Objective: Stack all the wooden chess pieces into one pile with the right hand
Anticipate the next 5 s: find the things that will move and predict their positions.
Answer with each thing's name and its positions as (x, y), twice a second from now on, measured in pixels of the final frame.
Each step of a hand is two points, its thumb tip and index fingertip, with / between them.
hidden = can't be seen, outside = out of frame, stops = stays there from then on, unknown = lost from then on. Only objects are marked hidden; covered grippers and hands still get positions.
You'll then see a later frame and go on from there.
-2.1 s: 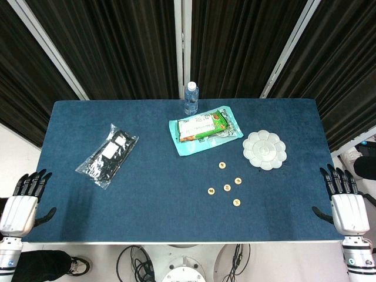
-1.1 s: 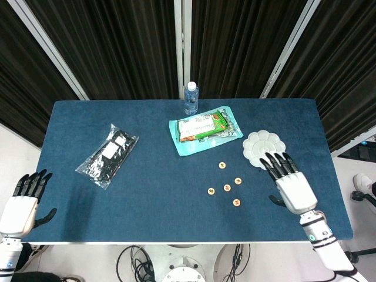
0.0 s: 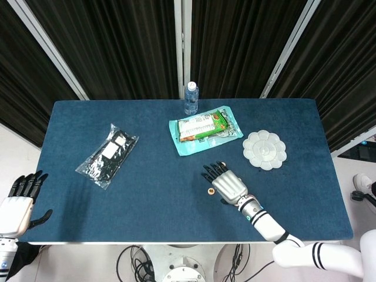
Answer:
round wooden chess piece: (211, 191) (211, 191) (211, 191) (211, 191) (219, 186) (228, 186) stops
right robot hand: (222, 200)/(202, 175) (216, 196)/(203, 177) (213, 194)/(205, 182) (213, 194)/(207, 185) (221, 190)/(215, 181) (230, 189)/(224, 181) (230, 190)/(224, 183) (230, 190)/(224, 182) (233, 191)/(226, 181) (245, 197)/(234, 183) (246, 208)/(234, 194)

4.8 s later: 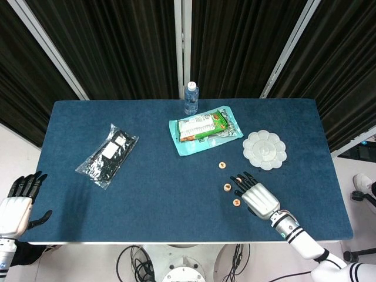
round wooden chess piece: (237, 203) (237, 203) (237, 203) (238, 201) (237, 191) (232, 185) (230, 186) stops
right robot hand: (248, 208)/(236, 193) (243, 209)/(231, 196) (241, 207)/(233, 197) (241, 205)/(234, 196) (240, 195)/(233, 187) (234, 189)/(229, 180) (232, 190)/(226, 181) stops

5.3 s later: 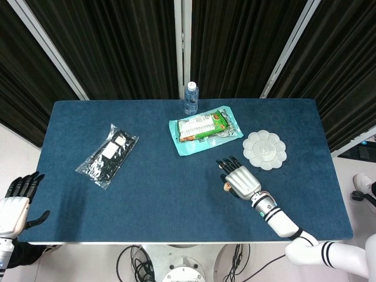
round wooden chess piece: hidden (238, 181) (238, 181) hidden (238, 181) (238, 181) (238, 181) (238, 181) (233, 182) (230, 184) (228, 185)
right robot hand: (230, 190)/(224, 181) (237, 186)/(229, 175) (239, 186)/(232, 180) (238, 187)/(230, 180) (241, 186)/(232, 174) (247, 186)/(238, 171) (241, 186)/(235, 175) (241, 186)/(235, 177) (236, 187)/(230, 178) (233, 188)/(227, 180) (231, 189)/(225, 181)

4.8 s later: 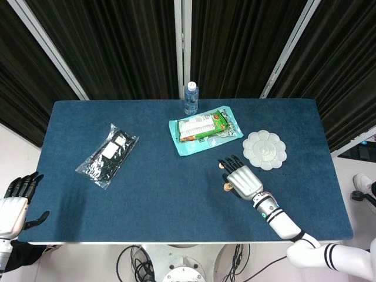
round wooden chess piece: (222, 165) (222, 165) (222, 165) (222, 165) (222, 165) (222, 165) (222, 165) (222, 165) (224, 165) (230, 171) (230, 179)
right robot hand: (231, 189)/(226, 181) (231, 189)/(225, 181) (231, 189)/(225, 180) (233, 183)/(225, 172) (232, 174)/(223, 157) (228, 171)/(220, 156) (225, 170)/(219, 160) (225, 169)/(220, 161) (226, 170)/(221, 161) (232, 175)/(226, 167) (233, 183)/(227, 174)

